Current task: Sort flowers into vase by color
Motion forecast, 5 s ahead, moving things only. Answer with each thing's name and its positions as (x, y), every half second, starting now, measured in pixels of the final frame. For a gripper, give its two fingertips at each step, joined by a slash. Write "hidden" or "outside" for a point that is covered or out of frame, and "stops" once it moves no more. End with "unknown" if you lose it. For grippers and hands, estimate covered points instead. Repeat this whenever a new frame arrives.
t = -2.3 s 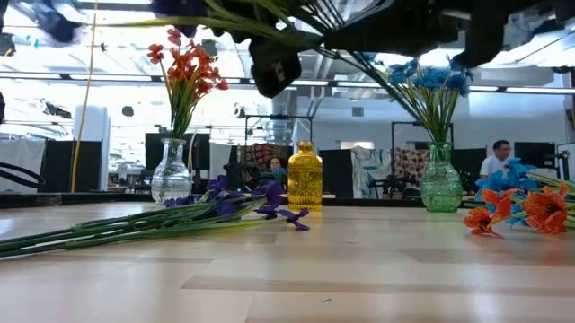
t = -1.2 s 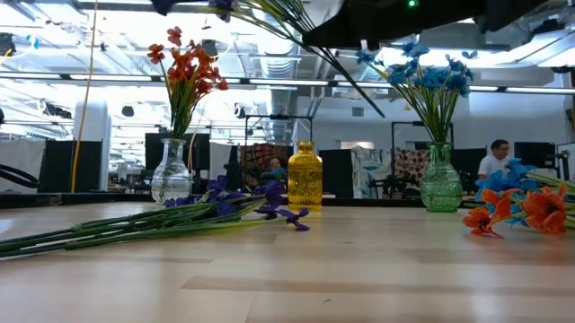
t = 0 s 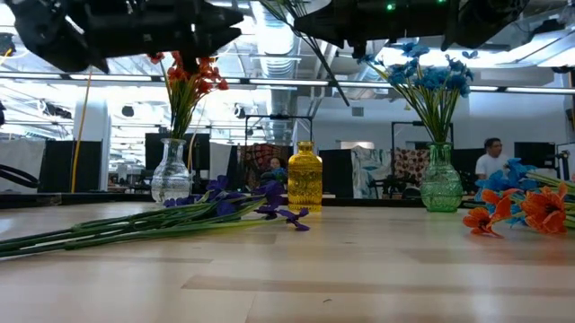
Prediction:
purple flower bunch: (281, 4) (284, 6) (288, 8) (290, 9) (290, 8) (290, 9) (290, 9) (291, 10) (297, 20) (300, 34) (298, 40)
robot's left gripper: (241, 31)/(244, 18) (292, 33)/(298, 20) (293, 36)/(299, 23) (291, 38)/(298, 26) (291, 34)/(297, 21) (311, 22)/(318, 9) (311, 30)/(317, 22) (313, 26)/(314, 25) (316, 49)/(316, 49) (317, 57)/(317, 57) (311, 65)/(311, 65)
robot's right gripper: (297, 24)/(297, 25) (297, 24)/(297, 25) (301, 31)/(302, 32) (309, 40)/(310, 41) (305, 37)/(306, 38) (303, 38)/(304, 38) (303, 38)/(304, 38) (302, 37)/(306, 39) (323, 43)/(333, 45) (338, 66)/(347, 68) (338, 74)/(347, 75)

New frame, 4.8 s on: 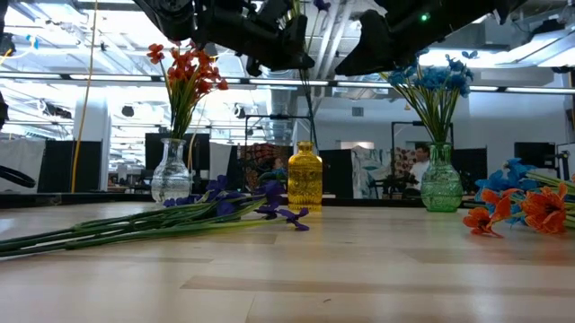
purple flower bunch: (298, 40) (297, 40) (293, 39) (292, 43) (294, 58) (296, 77) (297, 93) (293, 93) (289, 94) stops
robot's left gripper: (312, 64)/(312, 64) (311, 63)/(311, 63) (302, 56)/(302, 55) (301, 63)/(301, 63) (307, 85)/(307, 85) (307, 95)/(311, 94) (291, 82)/(300, 78) (253, 74)/(259, 70) (244, 70)/(247, 58) (235, 79)/(241, 63) (182, 95)/(194, 75)

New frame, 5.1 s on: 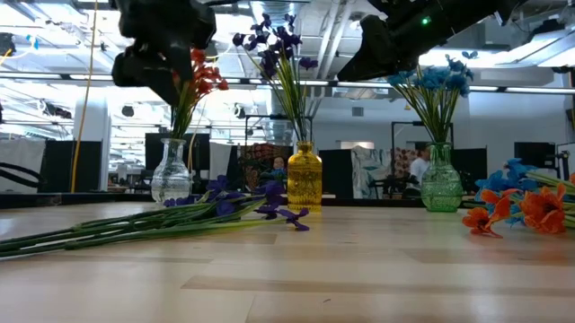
purple flower bunch: (162, 221) (162, 221) (163, 221) (165, 221) (169, 219) (176, 217) (198, 188) (246, 122) (292, 67) (309, 34) (319, 15)
robot's left gripper: (175, 102)/(187, 81) (141, 156)/(152, 135) (139, 216)/(159, 201) (157, 217)/(182, 205) (158, 239)/(180, 232) (170, 238)/(171, 238) (218, 183)/(218, 183) (264, 104)/(264, 104) (298, 52)/(298, 52) (308, 32)/(308, 32) outside
robot's right gripper: (339, 77)/(348, 79) (338, 77)/(347, 79) (338, 77)/(347, 79) (338, 77)/(347, 79) (338, 76)/(346, 78) (336, 76)/(344, 78) (341, 49)/(348, 55) (358, 7)/(363, 20) outside/(367, 6) outside outside/(344, 13)

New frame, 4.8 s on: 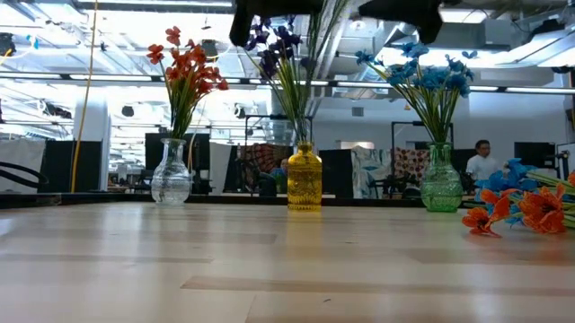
purple flower bunch: (316, 20) (323, 9) (325, 10) (326, 8) (327, 5) (329, 9) (328, 23) (319, 35) (319, 39) (319, 44) (321, 56)
robot's left gripper: (319, 8)/(319, 8) outside outside outside outside outside (224, 22)/(224, 21) stops
robot's right gripper: outside/(359, 13) outside/(332, 14) (315, 3)/(319, 21) (316, 8)/(316, 10) (319, 3)/(320, 4) (319, 13)/(320, 14) (320, 29)/(321, 29) (308, 43)/(309, 43) (309, 44)/(310, 45) (310, 59)/(312, 59) (311, 73)/(313, 73)

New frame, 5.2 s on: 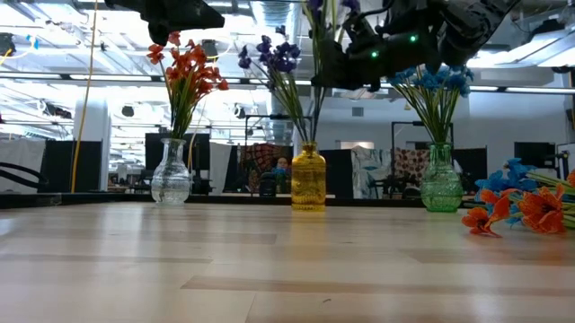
purple flower bunch: (323, 61) (322, 65) (318, 88) (320, 91) stops
robot's left gripper: (224, 22)/(224, 22) (224, 22)/(224, 22) (224, 22)/(224, 22) (224, 24)/(224, 23) (223, 28)/(223, 27) (221, 32)/(222, 31) (235, 43)/(235, 43) (254, 41)/(254, 41) stops
robot's right gripper: (313, 81)/(314, 81) (312, 84)/(315, 85) (309, 94)/(321, 99) (312, 102)/(326, 105) (328, 95)/(340, 97) (354, 62)/(368, 74) (490, 53)/(490, 71) outside outside outside outside

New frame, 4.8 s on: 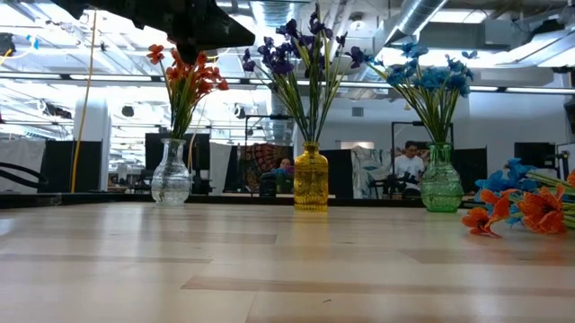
orange flower bunch: (544, 209) (541, 202) (523, 163) (430, 96) (337, 30) (308, 12) (296, 7) (287, 4) (287, 4) (286, 4) (266, 4)
robot's left gripper: (254, 40)/(254, 39) (254, 40)/(254, 39) (258, 27)/(259, 24) outside outside outside outside outside outside outside outside
robot's right gripper: outside outside outside (488, 127)/(488, 127) (336, 52)/(337, 53) (294, 9)/(295, 10) outside outside outside outside outside/(287, 4)

